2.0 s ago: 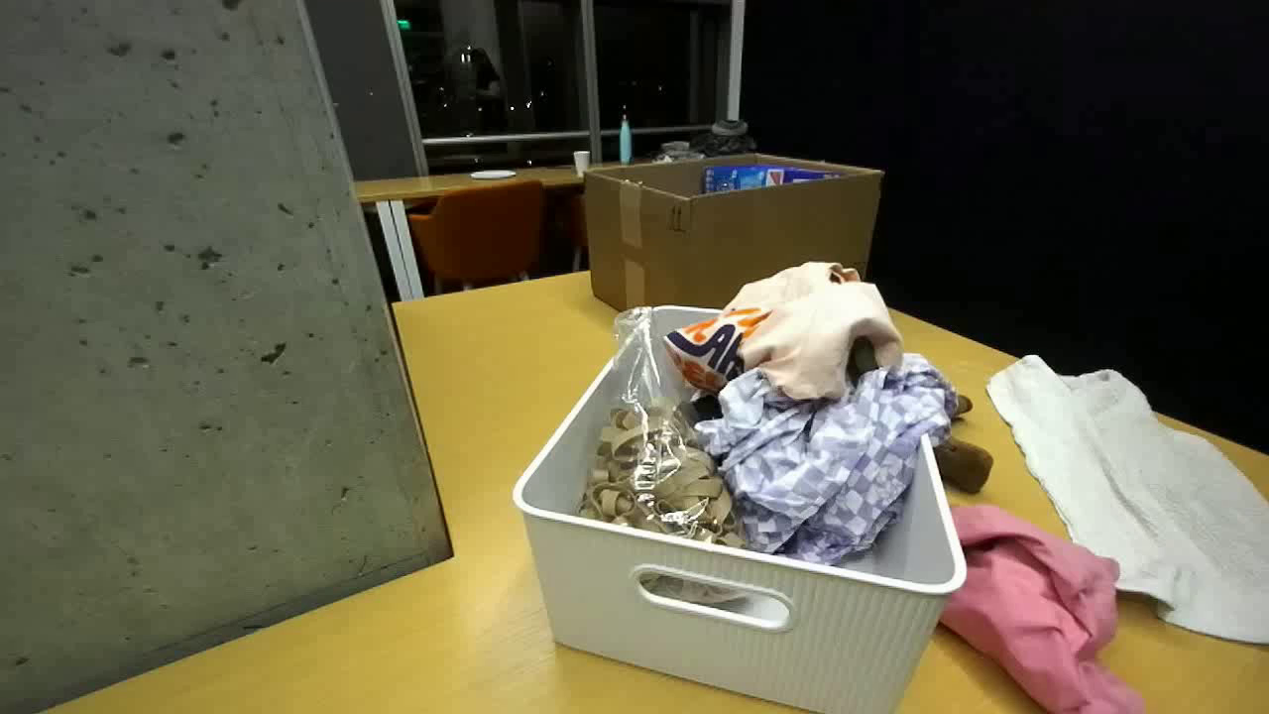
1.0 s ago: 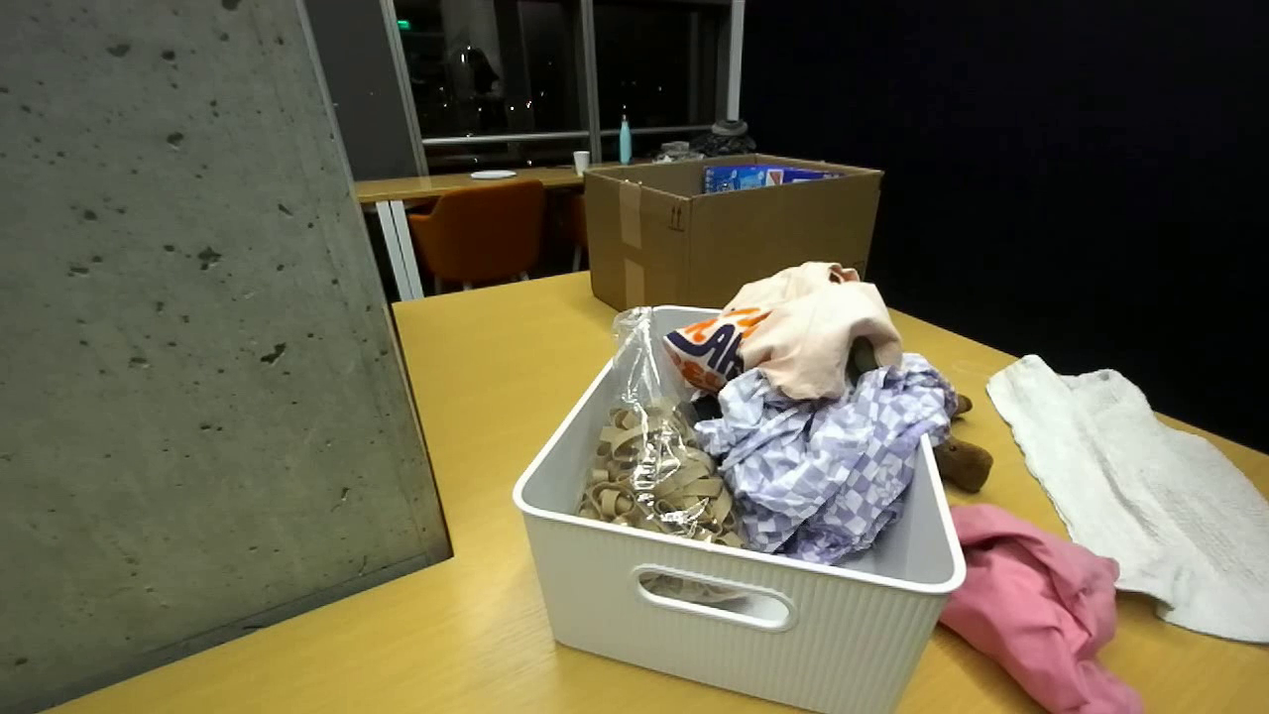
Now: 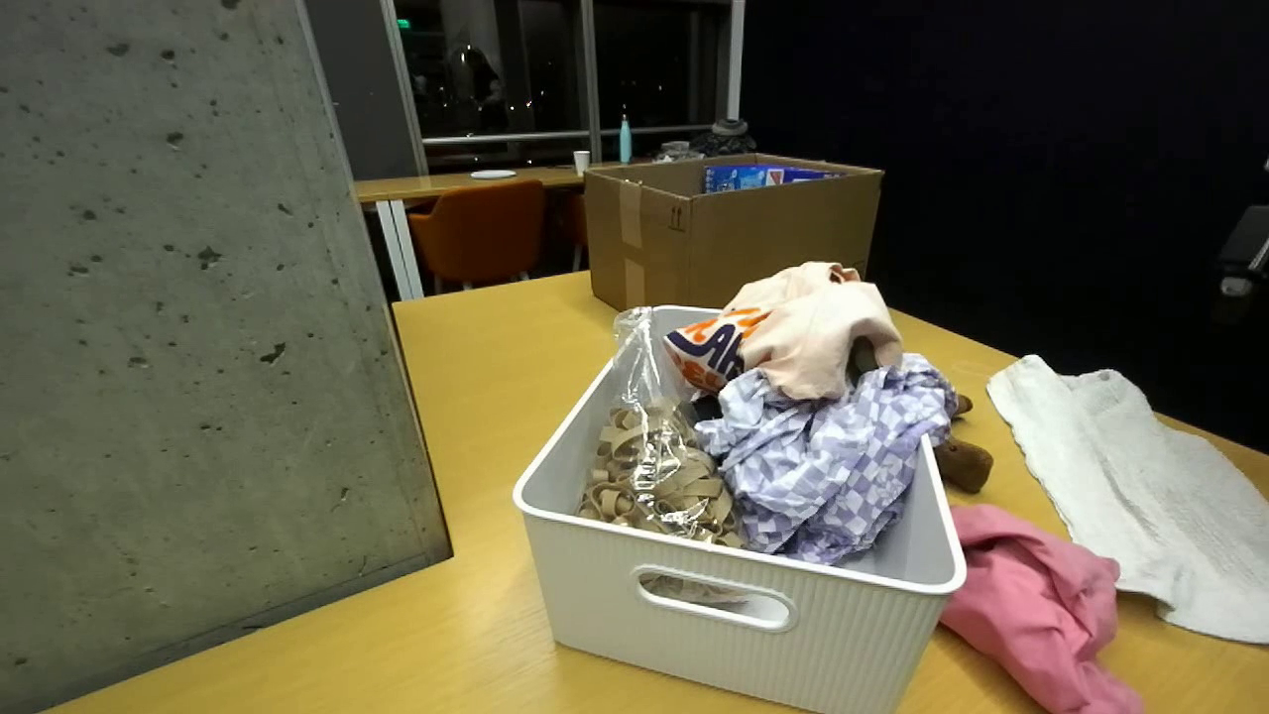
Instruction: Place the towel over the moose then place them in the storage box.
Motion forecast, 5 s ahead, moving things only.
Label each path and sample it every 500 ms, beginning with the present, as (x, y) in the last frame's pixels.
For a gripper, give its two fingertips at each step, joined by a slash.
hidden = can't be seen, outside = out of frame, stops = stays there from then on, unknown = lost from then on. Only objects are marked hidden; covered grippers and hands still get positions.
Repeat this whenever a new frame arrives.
white towel: (1138, 496) (1138, 496) (1138, 496) (1138, 496) (1138, 496) (1138, 496) (1138, 496) (1138, 496) (1130, 485) (1101, 443) (1071, 401)
gripper: outside/(1229, 319) outside/(1228, 366) outside/(1230, 348) (1249, 365)/(1153, 360) (1153, 375)/(1066, 375) (1113, 404)/(1035, 403) (1102, 413)/(1027, 410) (1074, 422)/(1040, 420) (1065, 420)/(1061, 420) (1097, 344)/(1093, 343) (1057, 270)/(1053, 271)

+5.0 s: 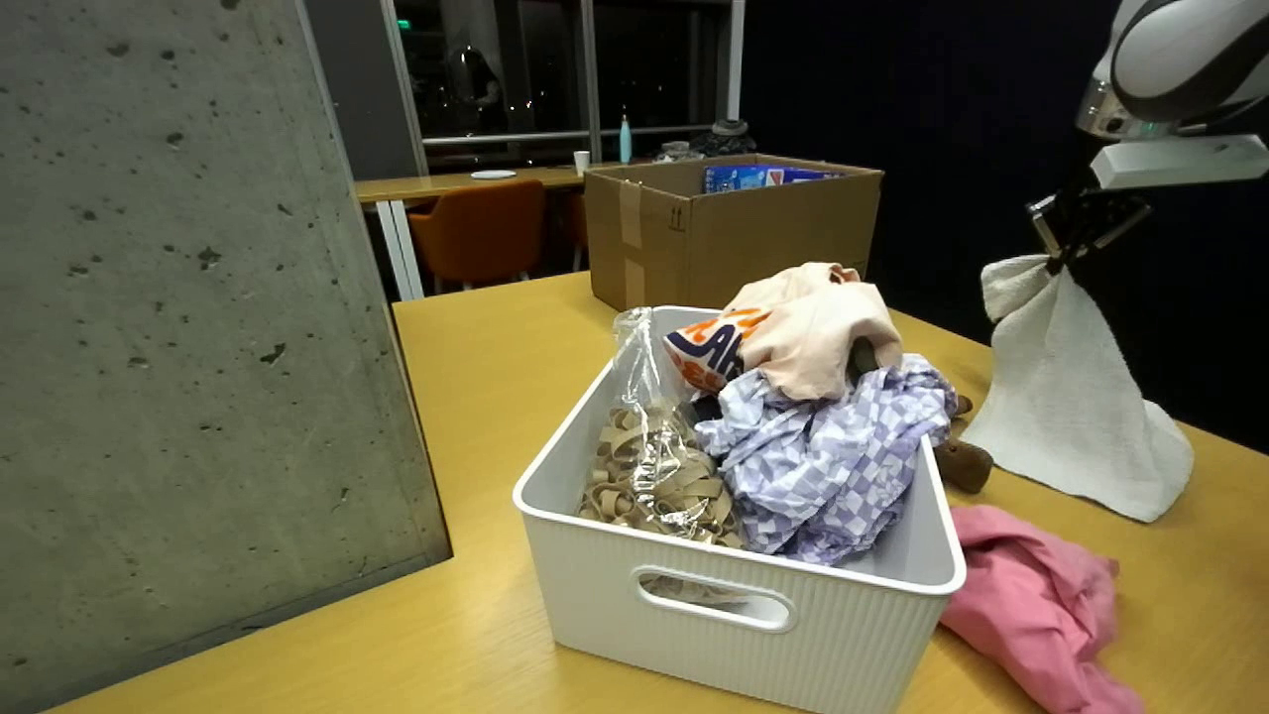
white towel: (1071, 401) (994, 384) (968, 403) (976, 422) (976, 422) (976, 422) (976, 422) (977, 421) (978, 419) (979, 417) (995, 374)
brown plush moose: (924, 436) (924, 436) (924, 436) (924, 436) (924, 436) (924, 436) (924, 436) (926, 435) (930, 433) (933, 431) (976, 368)
gripper: (1057, 270)/(1053, 271) (962, 267)/(959, 267) (914, 308)/(911, 309) (921, 302)/(887, 312) (1002, 295)/(937, 305) (1024, 317)/(965, 326) (958, 351)/(904, 361) (942, 396)/(889, 409) (930, 402)/(900, 410) (931, 400)/(920, 403) (990, 336)/(978, 340)

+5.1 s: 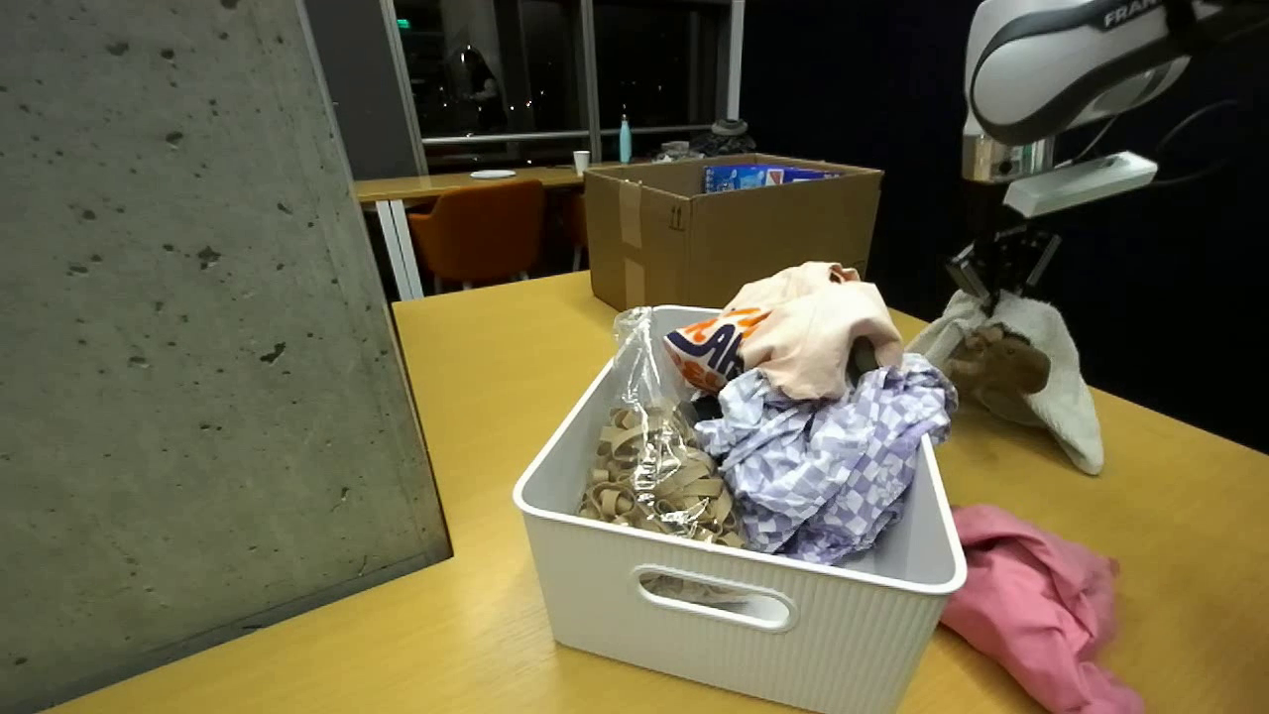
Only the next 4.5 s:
white towel: (997, 367) (986, 237) (868, 213) (774, 224) (694, 268) (618, 314) (763, 373) (833, 405) (825, 413) (827, 416)
brown plush moose: (983, 357) (972, 227) (869, 210) (779, 233) (725, 288) (686, 346) (872, 379) (946, 405) (938, 413) (938, 424)
gripper: (1000, 319)/(987, 323) (994, 180)/(980, 185) (868, 131)/(853, 139) (765, 144)/(748, 157) (681, 193)/(664, 208) (595, 245)/(580, 259) (801, 303)/(796, 313) (901, 380)/(900, 388) (880, 382)/(880, 395) (861, 342)/(854, 384)

